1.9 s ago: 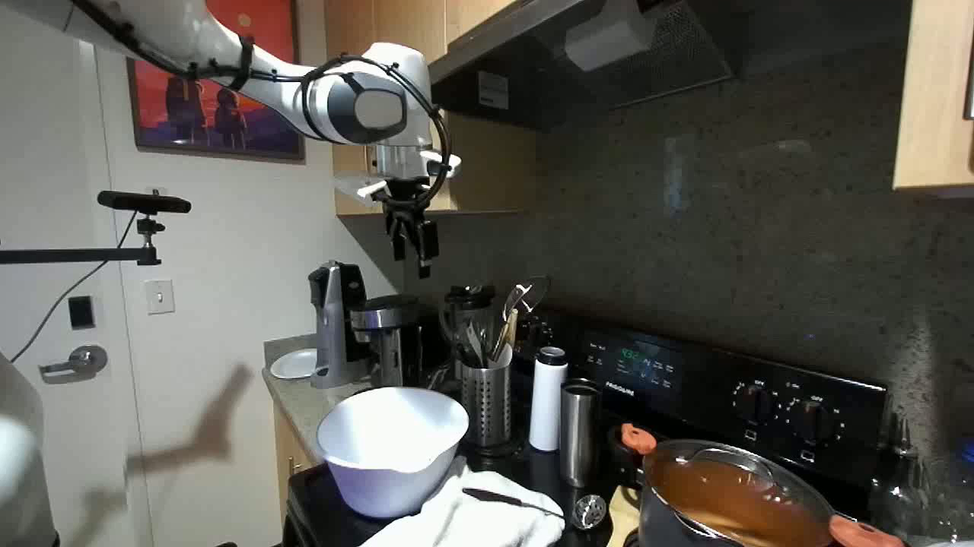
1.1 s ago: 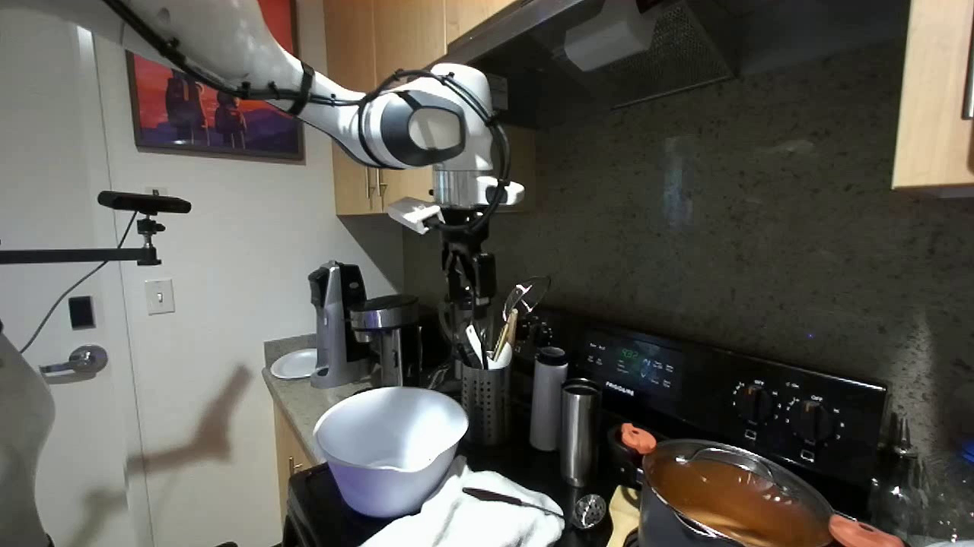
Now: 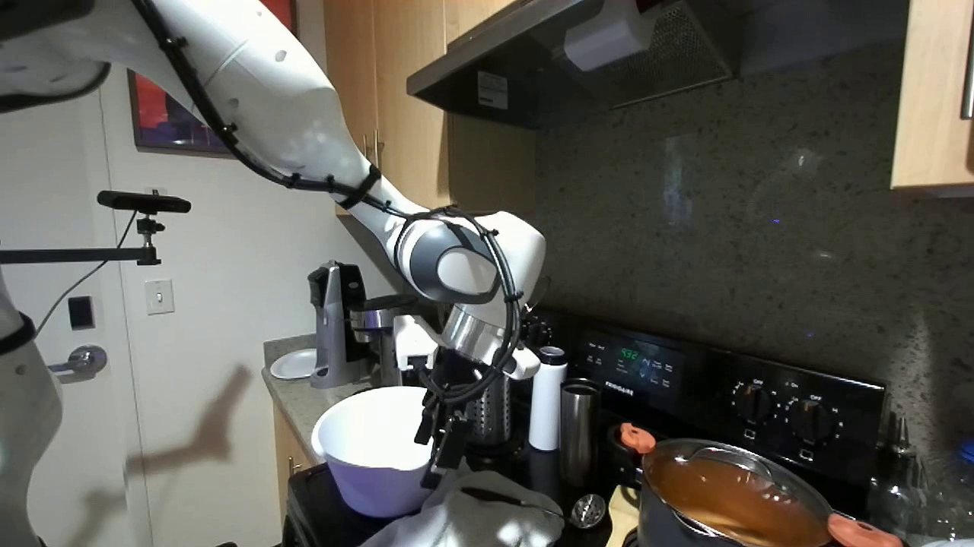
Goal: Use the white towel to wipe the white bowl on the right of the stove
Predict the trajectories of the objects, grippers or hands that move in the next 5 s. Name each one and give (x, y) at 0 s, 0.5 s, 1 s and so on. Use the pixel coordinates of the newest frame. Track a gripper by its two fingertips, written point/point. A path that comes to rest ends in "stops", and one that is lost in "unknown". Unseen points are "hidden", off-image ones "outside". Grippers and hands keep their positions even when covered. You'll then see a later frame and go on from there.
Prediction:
gripper: (431, 483)/(422, 443) (435, 512)/(421, 465) (426, 533)/(410, 482) (434, 540)/(416, 489) (444, 545)/(425, 494) (444, 532)/(432, 501) (446, 528)/(434, 499) (484, 513)/(461, 468) (489, 538)/(467, 489) outside/(462, 513) (456, 536)/(454, 531)

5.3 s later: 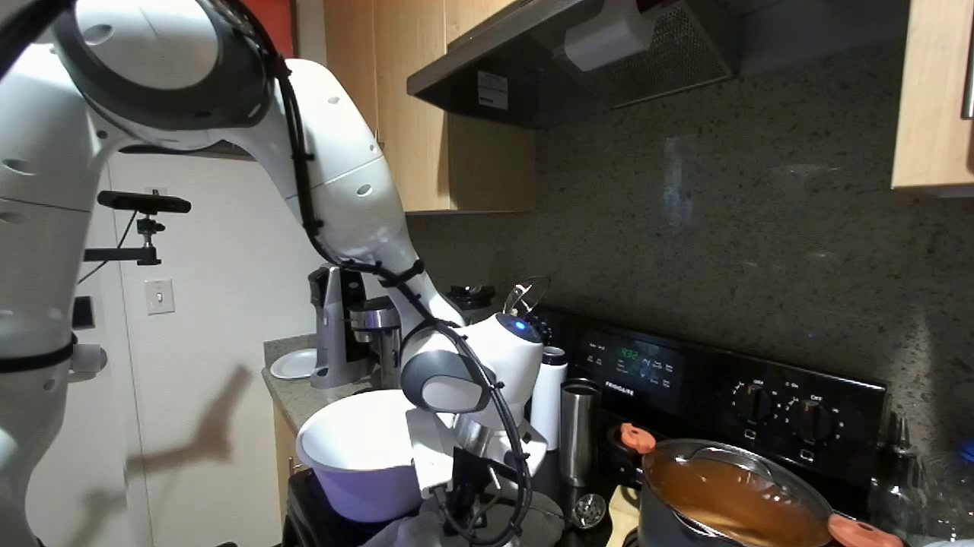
white towel: (469, 527) (469, 526) (468, 526) (467, 526) (468, 526) (469, 526) (479, 501) (484, 463) (495, 455) (527, 488) (563, 527)
gripper: (453, 532)/(452, 531) (471, 498)/(469, 491) (454, 514)/(443, 479) (444, 537)/(432, 491) (449, 535)/(444, 517) (450, 527)/(450, 526) (468, 457)/(468, 456) (473, 378)/(473, 378) (502, 357)/(501, 356) (578, 391)/(577, 390) (624, 472)/(623, 471)

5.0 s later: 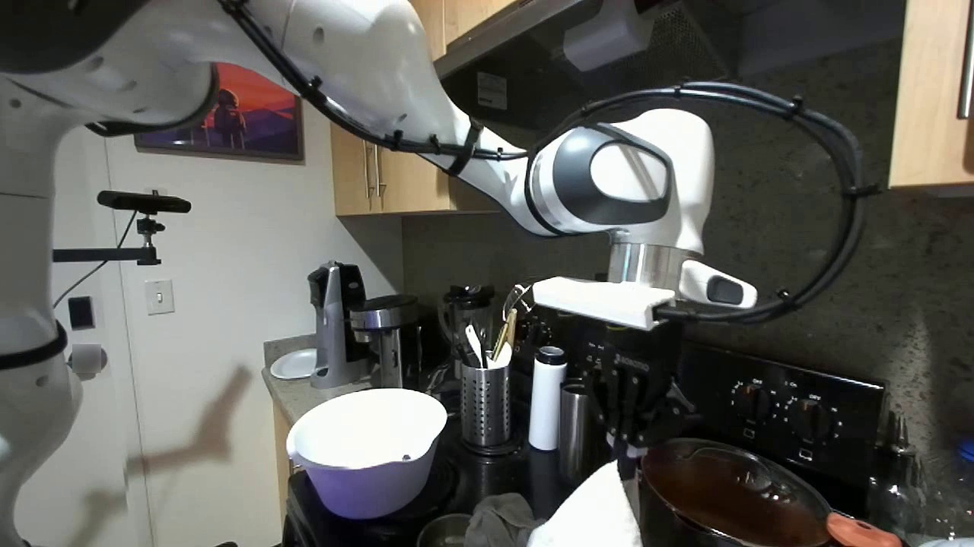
white towel: (563, 527) (537, 542) (520, 535) stops
gripper: (624, 472)/(623, 471) outside outside outside outside outside outside outside outside outside outside

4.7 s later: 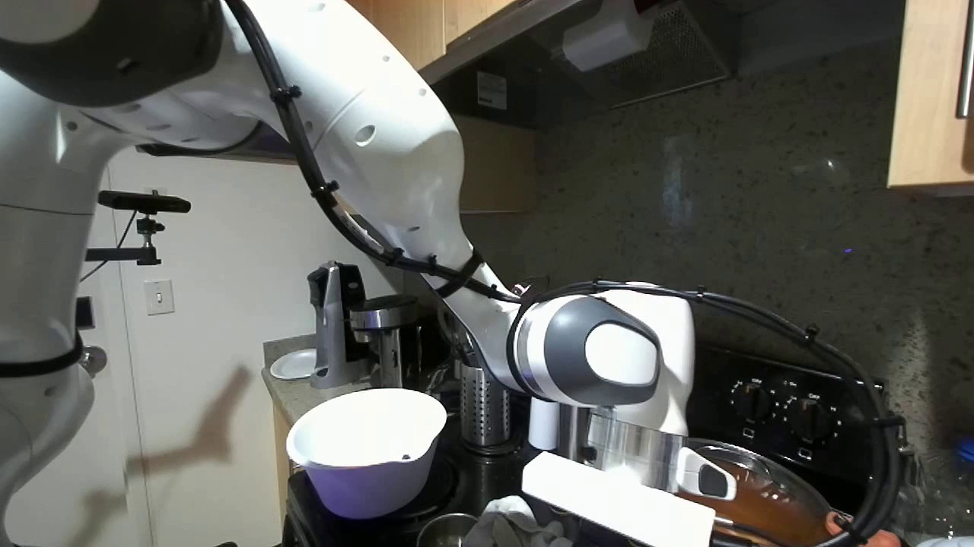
white towel: (517, 535) (512, 535) (505, 536) (507, 536) (513, 536) (512, 536) (507, 536) (504, 536) (510, 536) (514, 536) (500, 497)
gripper: outside outside outside outside outside outside outside outside outside outside (521, 412)/(519, 412)

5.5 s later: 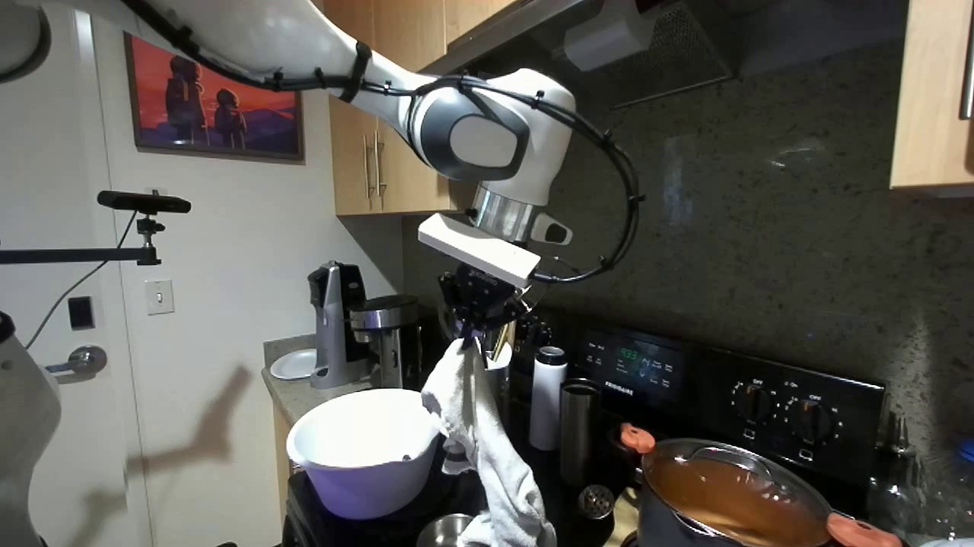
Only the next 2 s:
white towel: (485, 457) (473, 489) (466, 504) (451, 520) (444, 526)
gripper: (467, 345)/(466, 344) (470, 406)/(469, 405) (480, 442)/(454, 433) (520, 385)/(467, 368) (544, 343)/(485, 328)

